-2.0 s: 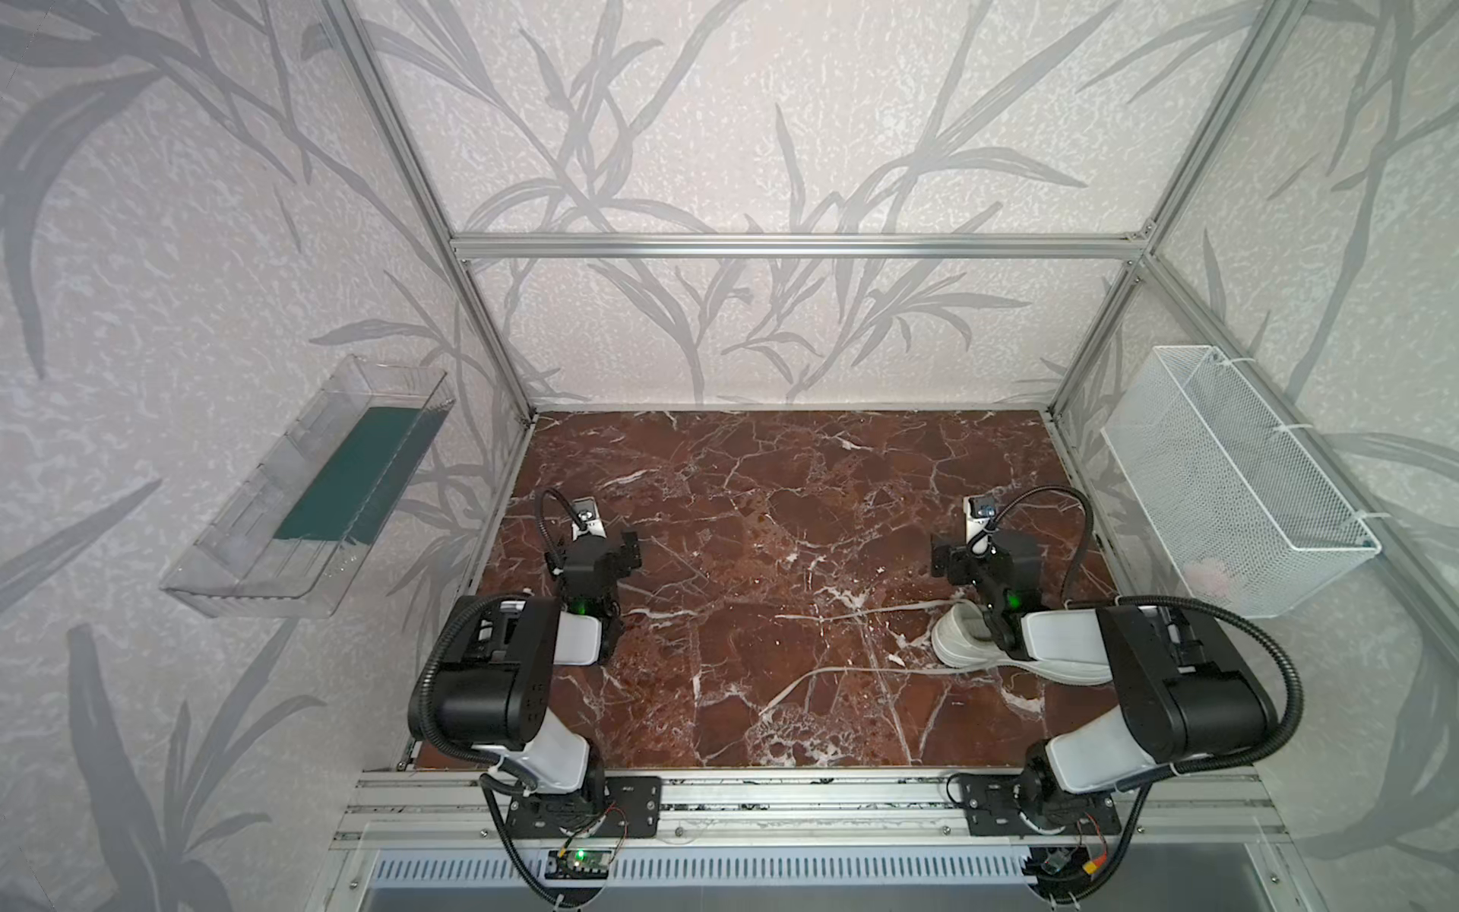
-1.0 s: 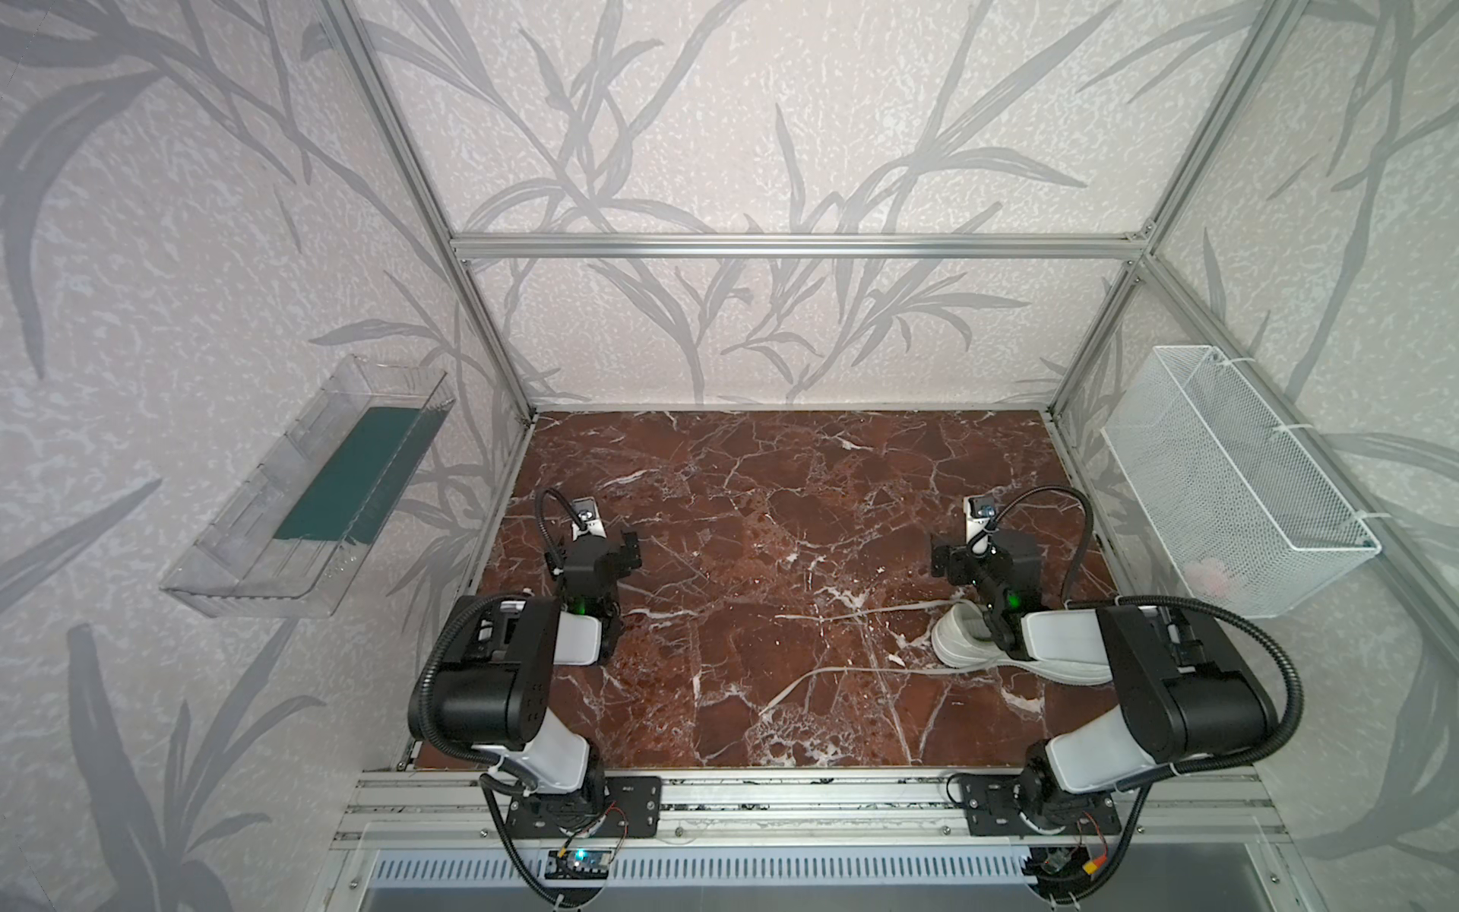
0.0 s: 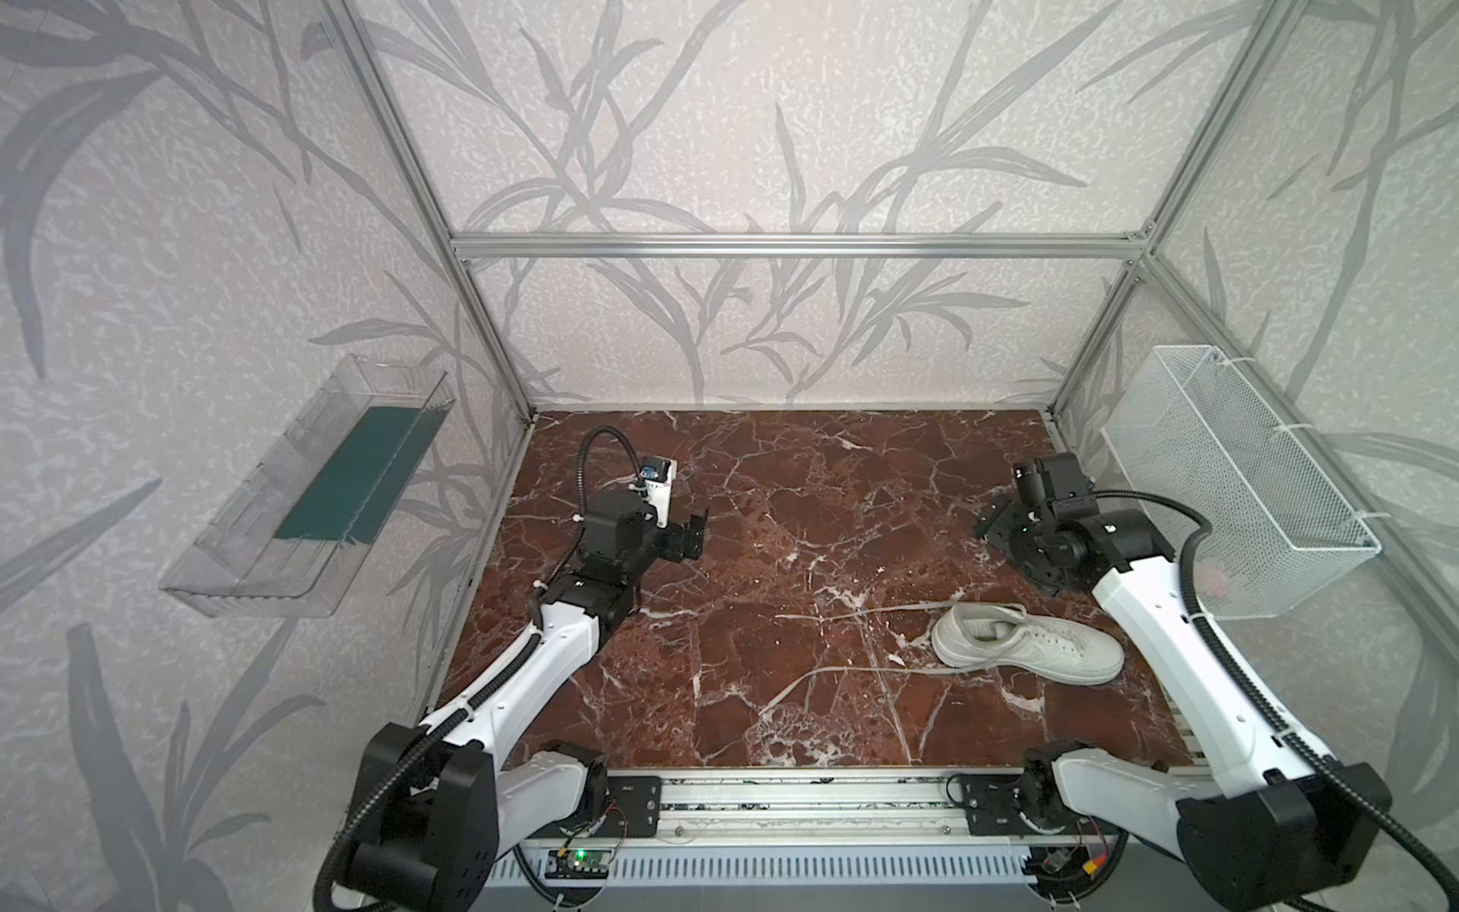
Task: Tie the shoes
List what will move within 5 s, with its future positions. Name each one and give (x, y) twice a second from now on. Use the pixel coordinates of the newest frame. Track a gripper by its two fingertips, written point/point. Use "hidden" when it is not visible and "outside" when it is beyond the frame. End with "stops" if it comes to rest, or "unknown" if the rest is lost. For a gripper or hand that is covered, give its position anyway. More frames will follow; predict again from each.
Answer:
white sneaker: (1026, 643) (1026, 643) (1014, 635) (954, 595) (865, 575) (796, 579) stops
white shoelace: (884, 609) (884, 609) (880, 609) (857, 610) (801, 634) (761, 645) stops
robot's left gripper: (654, 496)/(705, 509) (681, 523)/(727, 542) (686, 526)/(732, 545) (680, 524)/(726, 543) (664, 527)/(713, 545) (646, 534)/(698, 550) (647, 542)/(698, 556) (653, 562)/(699, 570) (694, 599)/(729, 606) (711, 637)/(739, 644) (731, 633)/(754, 639)
robot's right gripper: (982, 525)/(1029, 564) (968, 589)/(990, 627) (960, 596)/(977, 624) (936, 597)/(940, 600) (817, 586)/(822, 587) (782, 621)/(792, 619) (767, 616)/(794, 614) (807, 587)/(841, 589) (892, 648)/(931, 654) stops

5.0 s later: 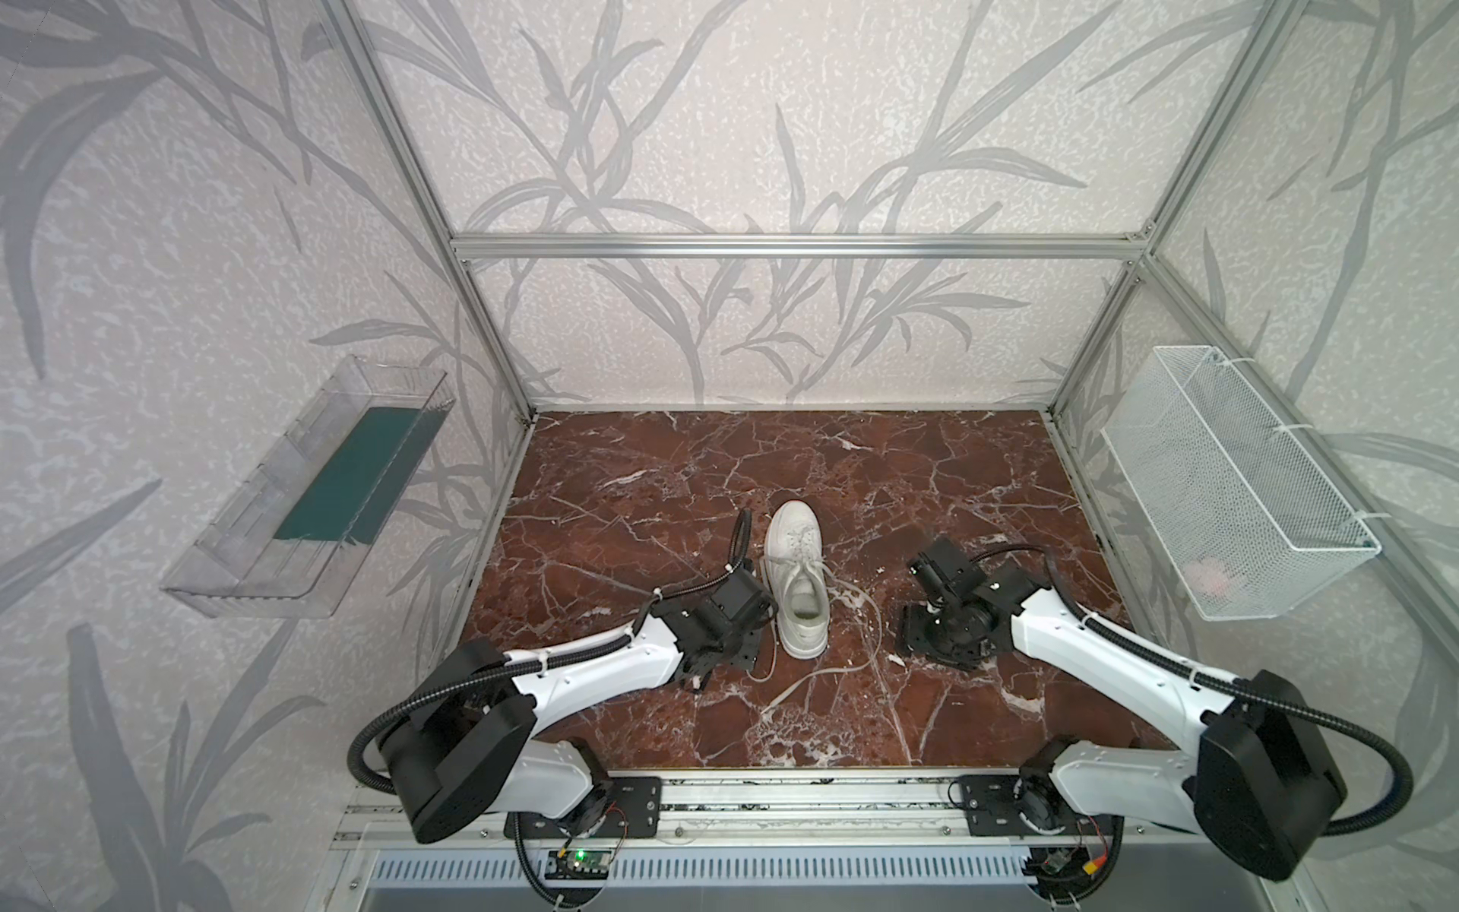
white shoelace: (761, 645) (760, 640) (758, 635) (756, 628) (747, 622) (738, 619) stops
white shoelace: (862, 645) (862, 645) (862, 645) (862, 643) (874, 625) (890, 606) (885, 599) stops
robot's left gripper: (731, 633)/(754, 639) (736, 645)/(755, 650) (745, 650)/(745, 650) (713, 604)/(713, 604) (686, 578)/(686, 578) (684, 582)/(684, 582) (683, 592)/(683, 592) (691, 600)/(692, 600) (692, 605)/(692, 605) (692, 606)/(696, 605) (680, 602)/(698, 601)
robot's right gripper: (897, 646)/(935, 656) (894, 649)/(931, 658) (886, 655)/(923, 663) (878, 651)/(910, 655) (873, 641)/(897, 642) (931, 604)/(966, 599) (914, 609)/(949, 609) (888, 628)/(915, 633) stops

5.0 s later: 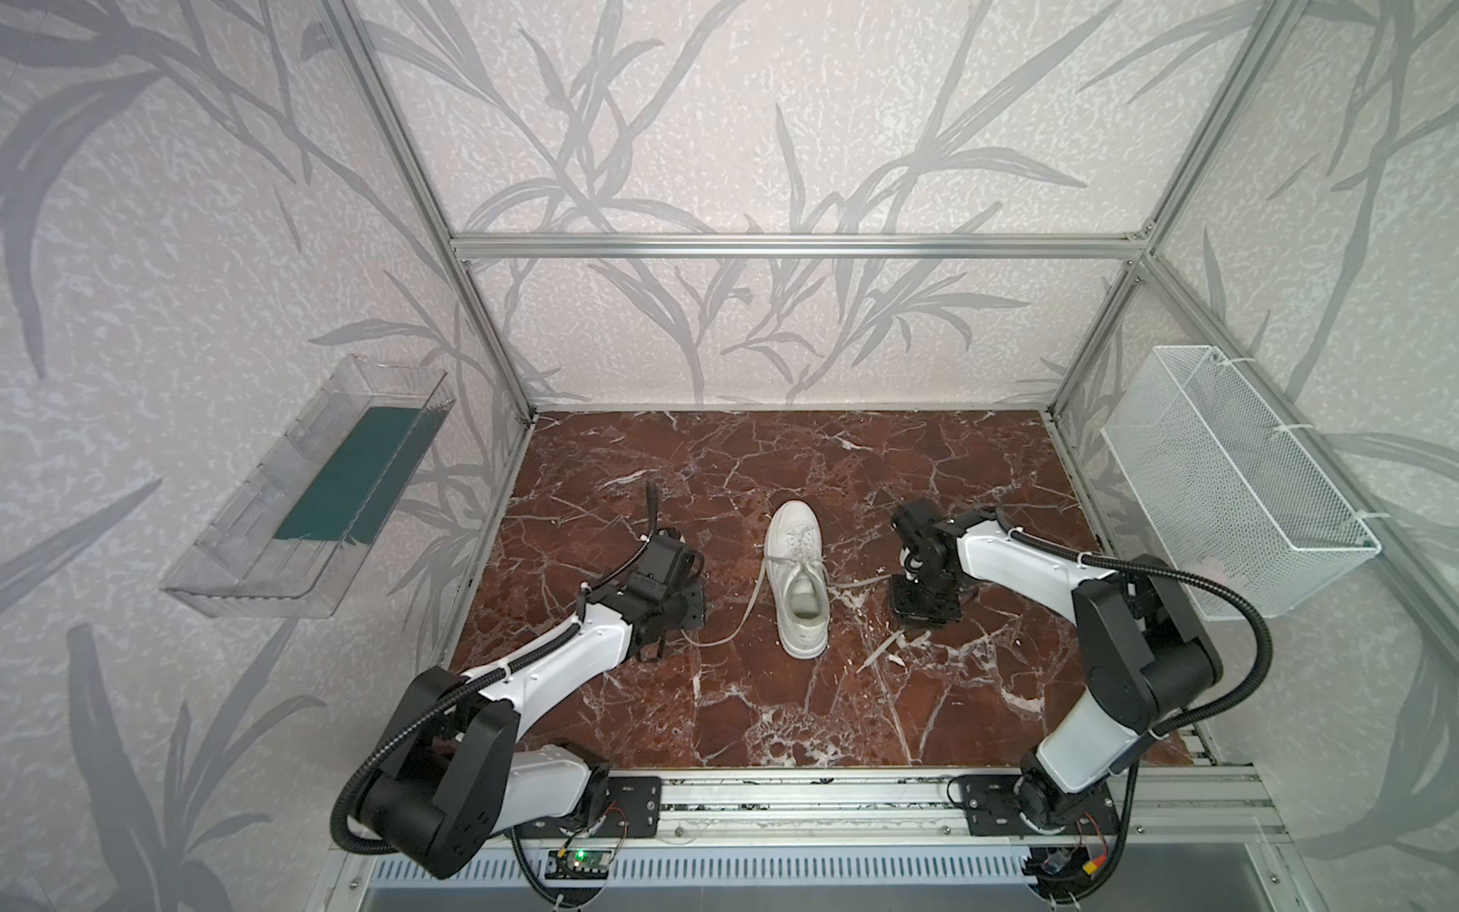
white shoelace: (734, 620) (734, 620) (732, 618) (722, 609) (708, 606) (695, 609) stops
white shoelace: (882, 597) (882, 597) (880, 588) (869, 577) (867, 571) (870, 569) (843, 550) (768, 501) (728, 519) (718, 535) (708, 546)
robot's left gripper: (680, 602)/(698, 601) (680, 600)/(699, 598) (679, 591)/(698, 589) (657, 589)/(700, 582) (588, 619)/(632, 591) (559, 617)/(600, 583) (615, 606)/(658, 586) (618, 625)/(659, 604) (620, 629)/(660, 607) (624, 631)/(663, 609) (629, 620)/(669, 603)
robot's right gripper: (898, 627)/(910, 628) (900, 629)/(905, 630) (909, 616)/(909, 616) (887, 547)/(887, 547) (894, 529)/(894, 529) (923, 540)/(923, 540) (838, 509)/(838, 509) (726, 465)/(726, 465) (684, 500)/(684, 500) (667, 525)/(686, 532) (678, 497)/(710, 505)

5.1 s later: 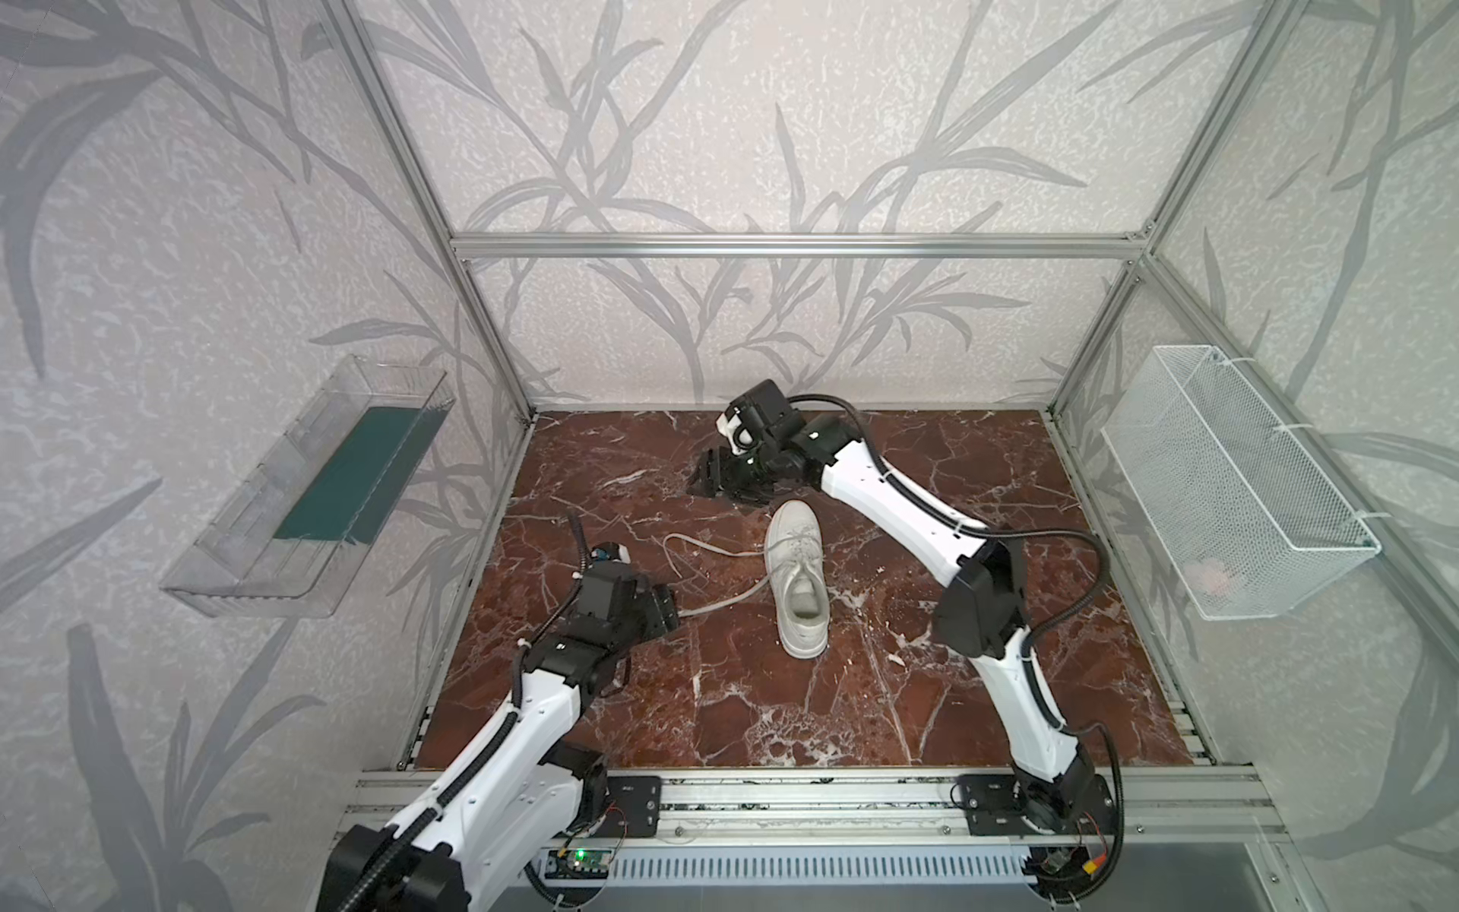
white shoelace: (695, 609) (695, 609) (695, 609) (695, 609) (695, 609) (697, 608) (707, 605) (717, 601) (730, 585) (762, 536) (842, 547)
robot's left gripper: (635, 610)/(675, 596) (658, 599)/(700, 595) (644, 615)/(684, 607) (659, 619)/(691, 609) (671, 617)/(689, 612) (658, 619)/(689, 612) (670, 621)/(704, 614) (688, 610)/(702, 607) (694, 579)/(694, 579) (755, 474)/(755, 474) (879, 505)/(893, 527)
robot's right gripper: (689, 489)/(721, 496) (828, 472)/(856, 481) (846, 480)/(871, 492) (857, 506)/(881, 519) (858, 504)/(882, 517) (863, 507)/(887, 519) (864, 510)/(888, 523) (866, 514)/(890, 526) (867, 523)/(891, 535) (899, 522)/(923, 535) (940, 536)/(965, 551)

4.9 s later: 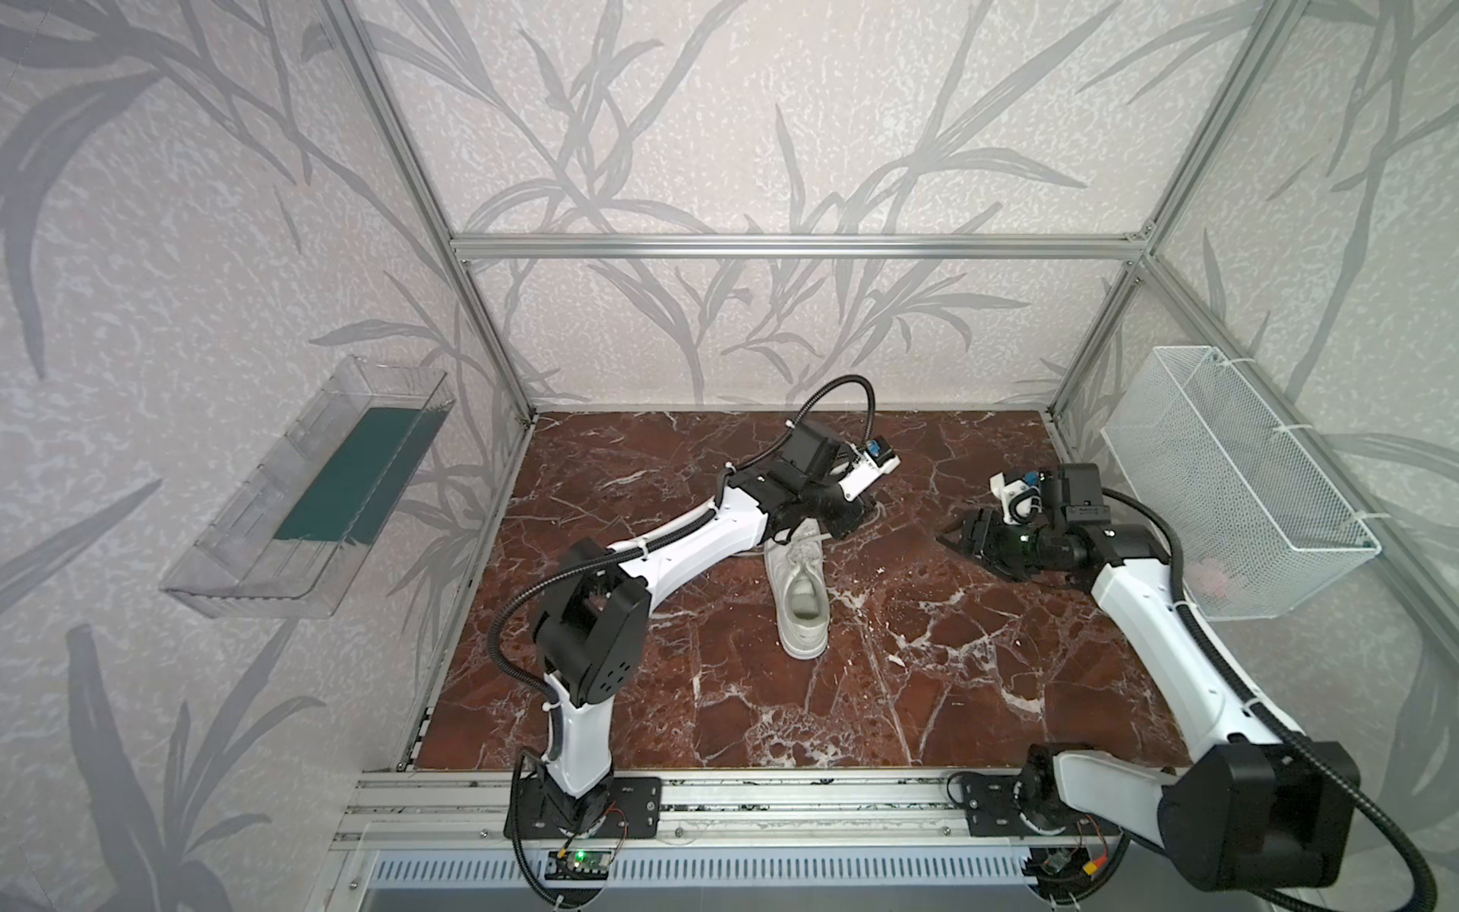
white shoelace: (830, 536) (878, 579) stops
robot's left gripper: (873, 502)/(873, 502) (877, 496)/(898, 526) (828, 469)/(861, 487) (754, 503)/(789, 513) (739, 513)/(775, 522) (733, 519)/(769, 527) (751, 497)/(786, 505) (753, 505)/(788, 512) (750, 514)/(784, 522) stops
robot's right gripper: (937, 536)/(962, 552) (938, 539)/(963, 554) (922, 577)/(951, 584) (914, 605)/(941, 607) (909, 628)/(935, 630) (898, 635)/(925, 635) (907, 633)/(933, 627) (905, 636)/(930, 630) (905, 640)/(926, 635) (911, 639)/(921, 636) (908, 640)/(908, 640)

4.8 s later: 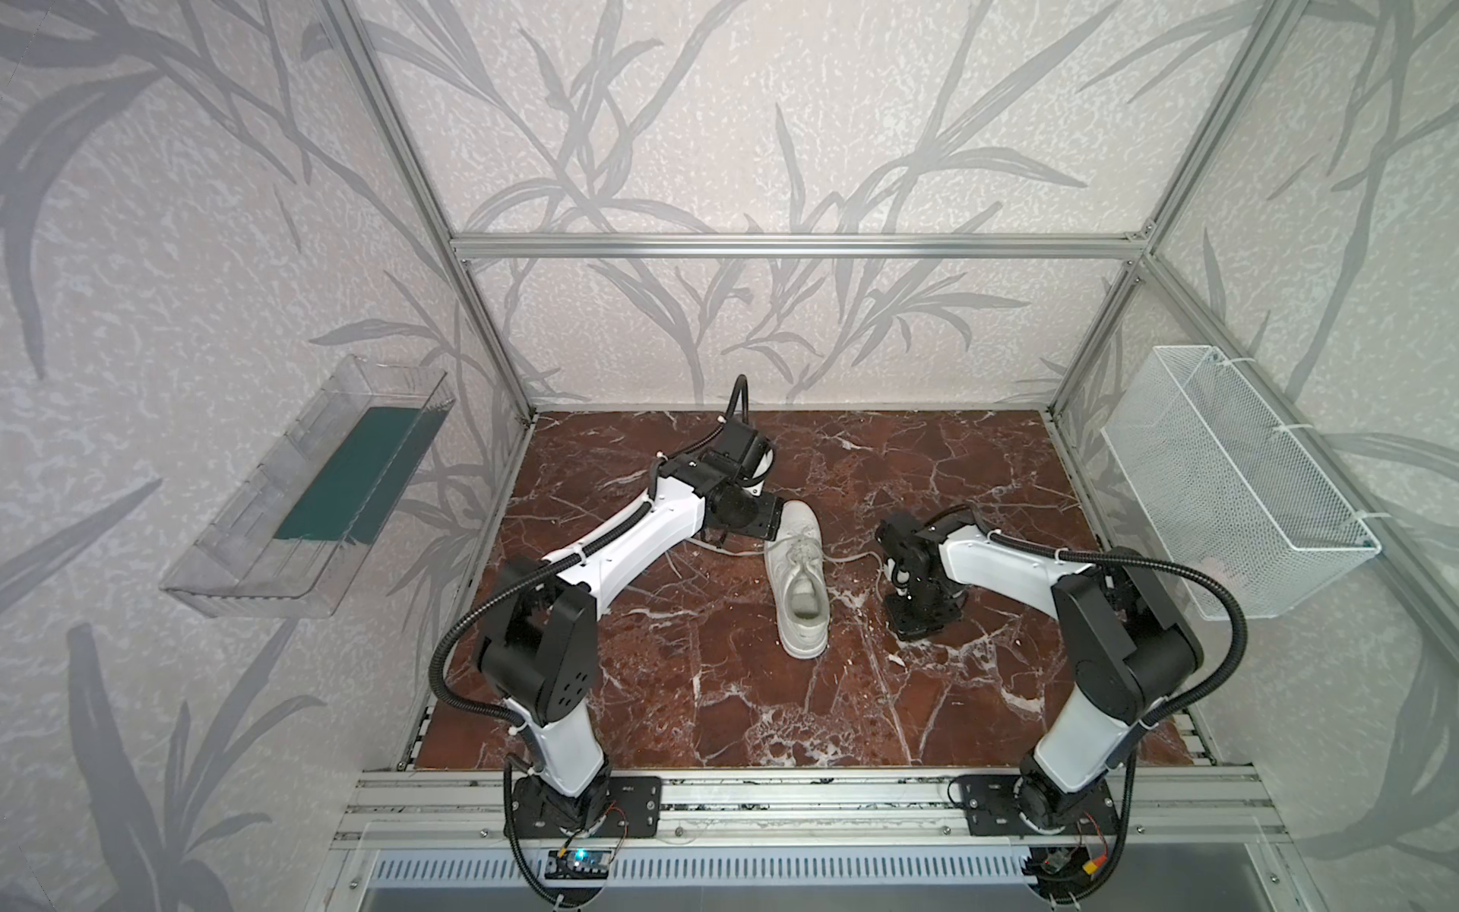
robot's left gripper: (747, 518)/(781, 524) (748, 526)/(782, 533) (764, 523)/(798, 531) (776, 525)/(804, 531) (776, 544)/(800, 549) (783, 545)/(802, 548) (793, 546)/(807, 549) (796, 551)/(809, 553) stops
robot's right gripper: (911, 639)/(912, 639) (903, 636)/(903, 636) (872, 611)/(872, 611) (845, 571)/(845, 571) (818, 555)/(818, 555) (811, 543)/(811, 543) stops

